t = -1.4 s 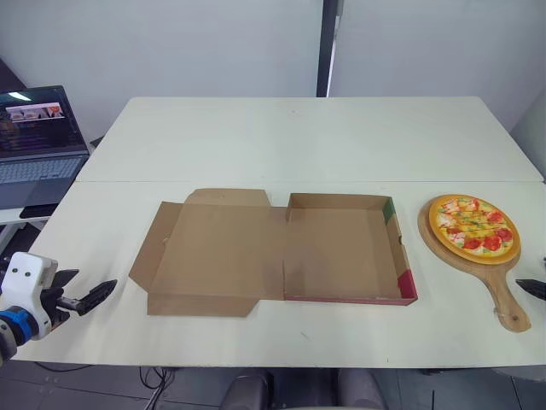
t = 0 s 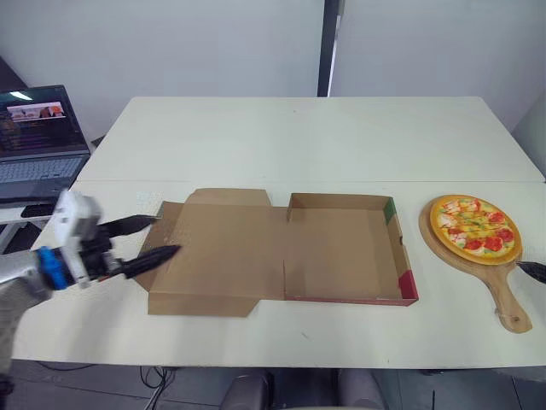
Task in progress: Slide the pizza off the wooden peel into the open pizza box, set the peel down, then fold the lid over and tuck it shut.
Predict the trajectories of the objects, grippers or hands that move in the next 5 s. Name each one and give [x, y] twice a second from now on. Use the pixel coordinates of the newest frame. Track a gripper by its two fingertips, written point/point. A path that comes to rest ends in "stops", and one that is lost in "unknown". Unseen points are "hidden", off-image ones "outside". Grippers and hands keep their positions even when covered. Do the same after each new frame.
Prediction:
toy pizza: [473, 227] [473, 227] [473, 227] [471, 227] [467, 227] [465, 225] [472, 218] [479, 211] [474, 190] [423, 167] [381, 194]
wooden pizza peel: [473, 248] [473, 248] [473, 248] [470, 247] [466, 247] [464, 245] [471, 238] [477, 231] [472, 213] [425, 190] [390, 205]
left gripper: [160, 218]/[182, 247] [214, 215]/[227, 254] [267, 213]/[273, 260] [288, 211]/[291, 262] [287, 210]/[292, 259] [287, 207]/[293, 256] [287, 201]/[293, 249] [287, 195]/[293, 242] [278, 195]/[286, 239] [247, 214]/[255, 257] [246, 223]/[253, 271]
right gripper: [516, 262]/[544, 241] [501, 276]/[532, 258] [485, 289]/[520, 275] [479, 293]/[510, 283] [479, 289]/[501, 285] [481, 285]/[496, 285] [489, 279]/[502, 278] [497, 272]/[508, 270] [500, 255]/[512, 249] [465, 229]/[480, 215] [439, 234]/[447, 216]

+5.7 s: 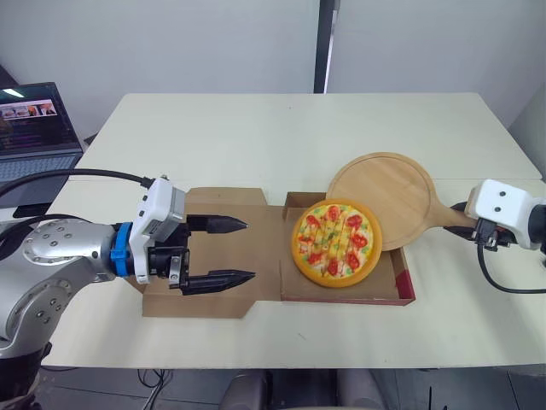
wooden pizza peel: [391, 203] [419, 217] [448, 230] [476, 243] stops
left gripper: [248, 225]/[256, 274] [269, 218]/[276, 268] [290, 210]/[296, 262] [311, 202]/[316, 256] [307, 193]/[316, 245] [220, 210]/[241, 241] [160, 280]/[165, 269] [155, 316]/[154, 288] [173, 306]/[170, 281] [166, 294]/[166, 282] [158, 290]/[158, 285]
right gripper: [442, 226]/[446, 209] [457, 246]/[465, 234] [472, 265]/[483, 259] [487, 284]/[502, 284] [500, 278]/[539, 271] [396, 215]/[415, 177] [329, 236]/[334, 193] [326, 238]/[328, 196] [324, 238]/[324, 195] stops

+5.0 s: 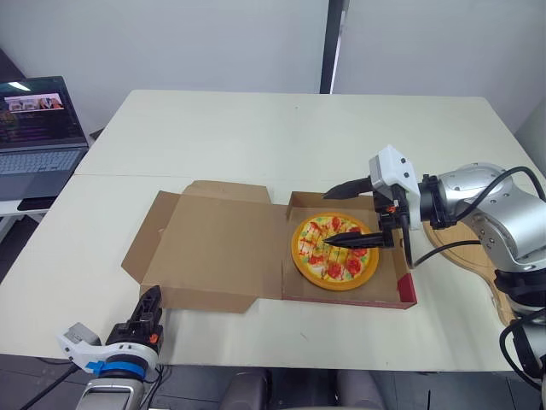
toy pizza: [334, 250] [332, 251] [330, 252] [327, 249] [320, 245] [309, 247] [298, 252] [287, 252] [279, 247] [276, 245] [276, 244]
cardboard pizza box: [268, 248] [265, 246] [263, 244] [259, 234] [255, 217] [260, 202] [266, 196] [271, 196] stops
left gripper: [158, 290]/[158, 285] [156, 286]/[156, 282] [154, 283]/[154, 278] [152, 258]/[151, 253] [151, 216]/[150, 212] [162, 180]/[162, 177] [176, 156]/[177, 153] [189, 137]/[191, 135] [203, 129]/[204, 126] stops
right gripper: [322, 241]/[322, 197] [323, 238]/[323, 194] [323, 235]/[324, 190] [357, 224]/[353, 193] [389, 216]/[380, 201] [380, 224]/[375, 216] [371, 237]/[369, 233] [361, 257]/[361, 254] [356, 252]/[356, 250] [348, 182]/[358, 174] [338, 138]/[350, 133]

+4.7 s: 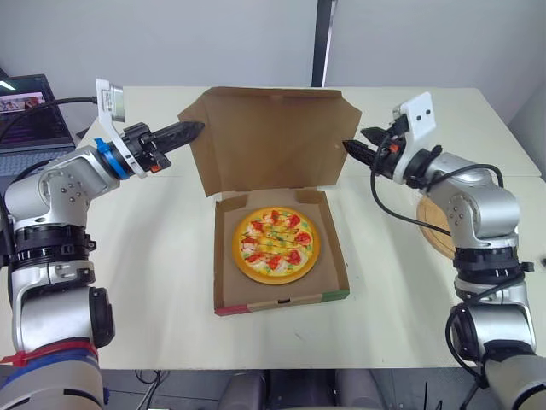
toy pizza: [276, 244] [276, 244] [282, 241] [299, 231] [309, 227] [311, 227] [311, 227] [311, 227] [311, 228] stops
cardboard pizza box: [274, 195] [274, 195] [281, 185] [301, 173] [314, 172] [317, 187] [317, 199] [317, 216] [316, 230] [314, 233] [311, 235]
left gripper: [203, 126]/[205, 124] [203, 126]/[205, 124] [217, 120]/[218, 117] [241, 105]/[243, 103] [256, 107]/[257, 104] [259, 128]/[260, 125] [260, 146]/[260, 142] [260, 170]/[260, 165] [258, 194]/[257, 190] [252, 211]/[251, 207] [248, 219]/[247, 215]
right gripper: [343, 142]/[360, 131] [335, 136]/[343, 134] [346, 125]/[351, 123] [367, 110]/[372, 109] [379, 113]/[384, 112] [382, 137]/[386, 135] [382, 154]/[386, 153] [381, 179]/[386, 177] [381, 205]/[385, 202] [381, 221]/[385, 218] [377, 231]/[382, 227]

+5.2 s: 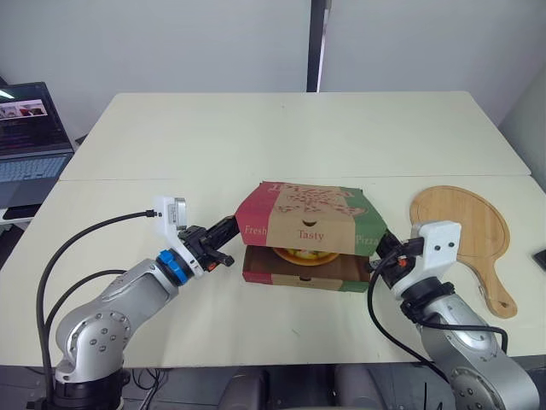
left gripper: [247, 220]/[246, 216] [244, 220]/[243, 216] [241, 217]/[241, 213] [244, 221]/[242, 217] [225, 217]/[225, 214] [226, 211]/[226, 210] [280, 230]/[280, 232] [284, 227]/[284, 230] [288, 231]/[288, 234] [290, 235]/[289, 237] [291, 237]/[290, 239]
right gripper: [375, 233]/[380, 229] [371, 237]/[383, 228] [381, 260]/[410, 249] [387, 211]/[394, 206] [361, 213]/[363, 210] [361, 216]/[363, 213] [366, 223]/[368, 222] [374, 261]/[375, 258] [369, 265]/[369, 262] [378, 272]/[378, 269] [380, 264]/[389, 247]

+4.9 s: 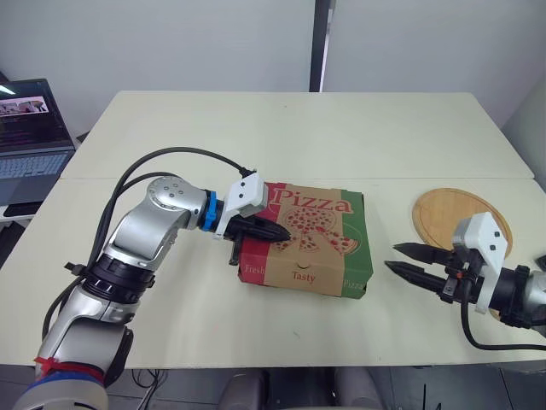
left gripper: [291, 236]/[290, 238] [293, 240]/[292, 243] [296, 244]/[295, 247] [293, 248]/[293, 250] [293, 247]/[292, 249] [293, 245]/[292, 248] [293, 246]/[292, 249] [280, 244]/[279, 246] [218, 228]/[218, 231] [239, 244]/[238, 246] [235, 239]/[235, 242]
right gripper: [384, 262]/[392, 247] [363, 269]/[373, 246] [341, 276]/[353, 245] [351, 277]/[363, 251] [372, 271]/[374, 265] [354, 268]/[355, 265] [345, 257]/[346, 255] [334, 250]/[335, 248] [317, 257]/[317, 255] [314, 258]/[315, 255] [312, 262]/[313, 260]

